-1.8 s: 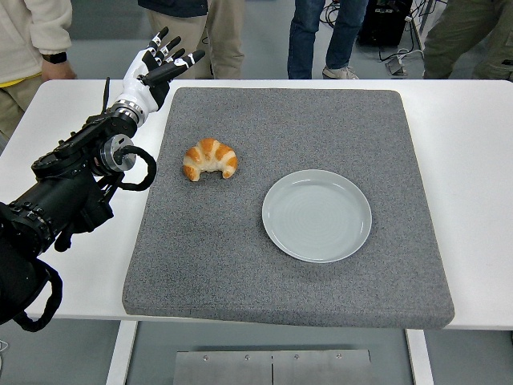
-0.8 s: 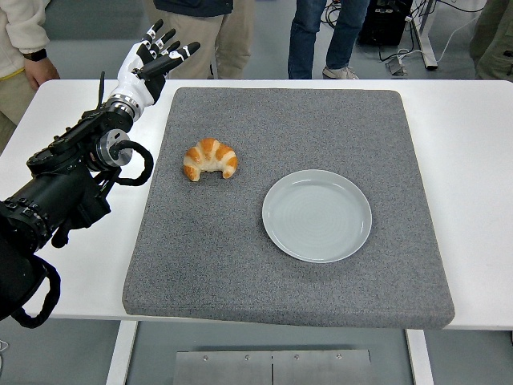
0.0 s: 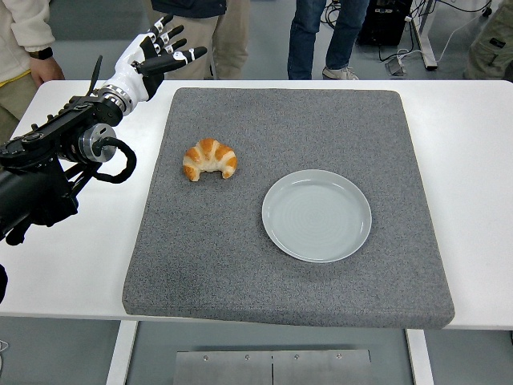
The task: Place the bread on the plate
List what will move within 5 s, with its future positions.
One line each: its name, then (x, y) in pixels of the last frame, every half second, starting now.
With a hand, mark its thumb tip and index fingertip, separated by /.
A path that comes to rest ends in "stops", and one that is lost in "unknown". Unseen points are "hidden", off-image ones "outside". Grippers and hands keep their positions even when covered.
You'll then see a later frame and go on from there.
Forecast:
croissant: (210, 158) (210, 158) (210, 158) (210, 158) (210, 158) (210, 158) (210, 158) (210, 158) (210, 158) (213, 155) (209, 127)
left robot hand: (206, 50)/(172, 15) (228, 61)/(197, 11) (229, 125)/(215, 55) (216, 153)/(215, 82) (205, 176)/(216, 106) (211, 178)/(223, 111) (218, 178)/(230, 113) (223, 176)/(234, 113) (223, 176)/(231, 112) (223, 171)/(232, 127) (220, 143)/(230, 115)

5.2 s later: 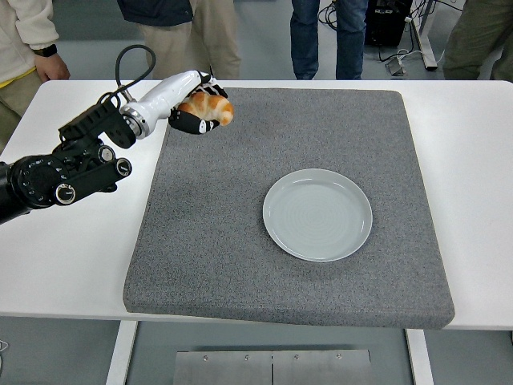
croissant: (205, 108) (206, 67) (213, 33) (260, 35) (315, 63) (360, 102) (384, 145) (357, 174) (333, 192) (321, 204) (321, 212)
left robot hand: (218, 124)/(227, 95) (219, 84)/(230, 54) (227, 53)/(241, 22) (271, 56)/(291, 26) (325, 85)/(349, 53) (365, 123)/(397, 99) (385, 163)/(421, 144) (358, 190)/(389, 174) (334, 204)/(363, 190) (322, 215)/(350, 202) (323, 224)/(350, 209)

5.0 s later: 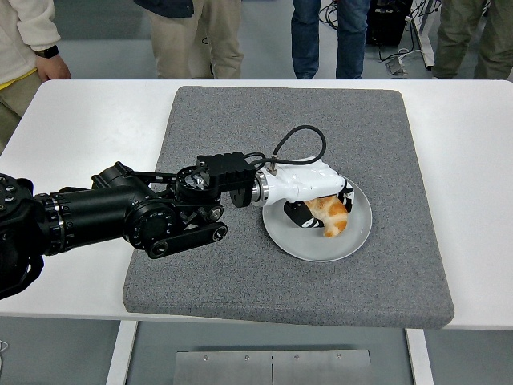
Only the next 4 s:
left robot hand: (323, 224)/(350, 209) (322, 224)/(348, 209) (317, 213)/(373, 164) (328, 158)/(381, 82) (318, 69)/(310, 10) (265, 13)/(223, 0) (228, 20)/(188, 3) (211, 58)/(177, 31) (210, 64)/(177, 38)

